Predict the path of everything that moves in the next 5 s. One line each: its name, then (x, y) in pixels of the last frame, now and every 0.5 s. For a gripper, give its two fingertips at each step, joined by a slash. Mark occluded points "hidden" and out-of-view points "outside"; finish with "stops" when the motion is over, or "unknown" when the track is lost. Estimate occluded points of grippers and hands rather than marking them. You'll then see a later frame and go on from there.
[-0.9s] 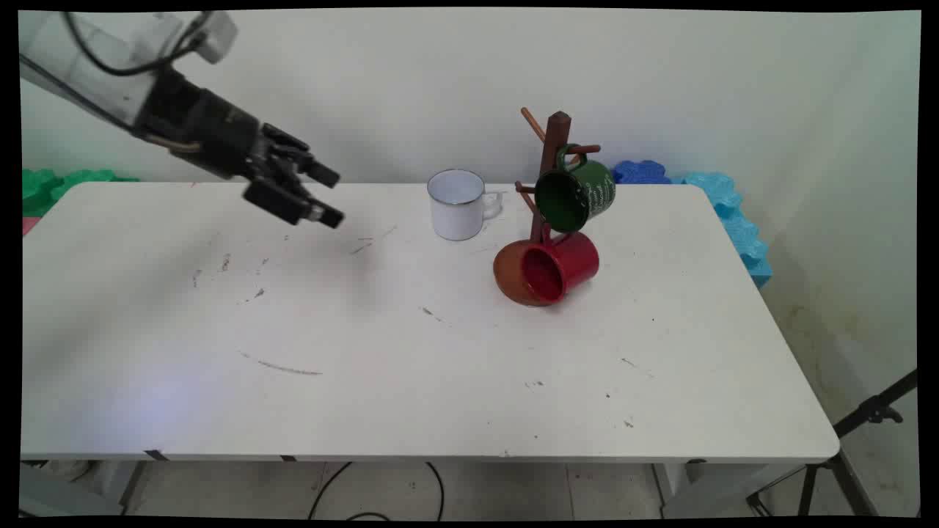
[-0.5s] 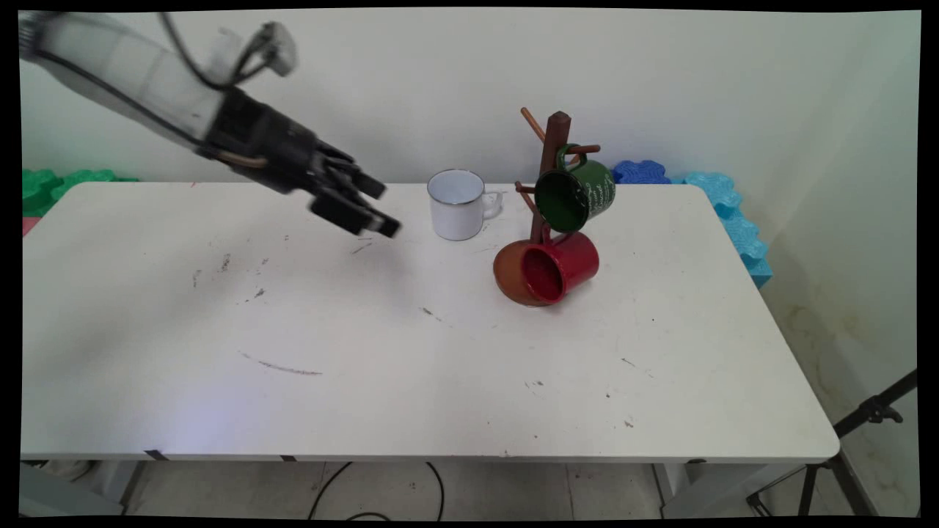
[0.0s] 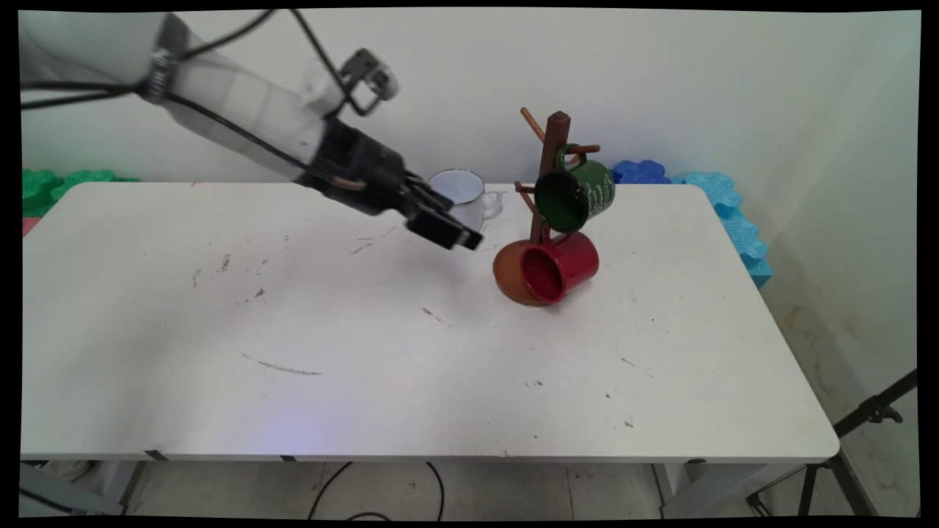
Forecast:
green patterned mug: (574, 192) (574, 192) (574, 192) (574, 192) (574, 192) (577, 191) (586, 190) (595, 188) (603, 184) (614, 179) (626, 175)
black robot gripper: (478, 241)/(449, 204) (540, 241)/(504, 208) (587, 238)/(546, 208) (615, 233)/(570, 205) (627, 231)/(581, 204) (627, 228)/(587, 206) (621, 221)/(599, 209) (618, 217)/(610, 211) (624, 213)/(616, 207) (634, 204)/(626, 199) (646, 196)/(638, 192)

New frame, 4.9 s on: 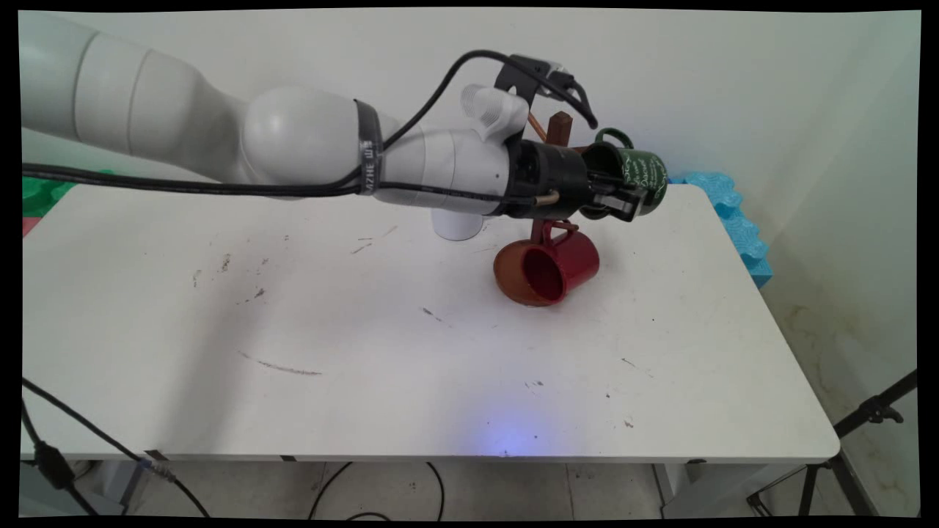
green patterned mug: (625, 176) (633, 172) (605, 182) (540, 183) (461, 200) (404, 216) (389, 240) (375, 265) (365, 289) (368, 304) (371, 312)
black robot gripper: (644, 197)/(637, 192) (652, 193)/(645, 189) (616, 208)/(610, 202) (548, 214)/(546, 207) (462, 232)/(461, 225) (399, 245)/(399, 239) (382, 269)/(383, 263) (365, 293)/(367, 286) (352, 317)/(355, 310) (355, 332)/(358, 325) (358, 339)/(361, 332)

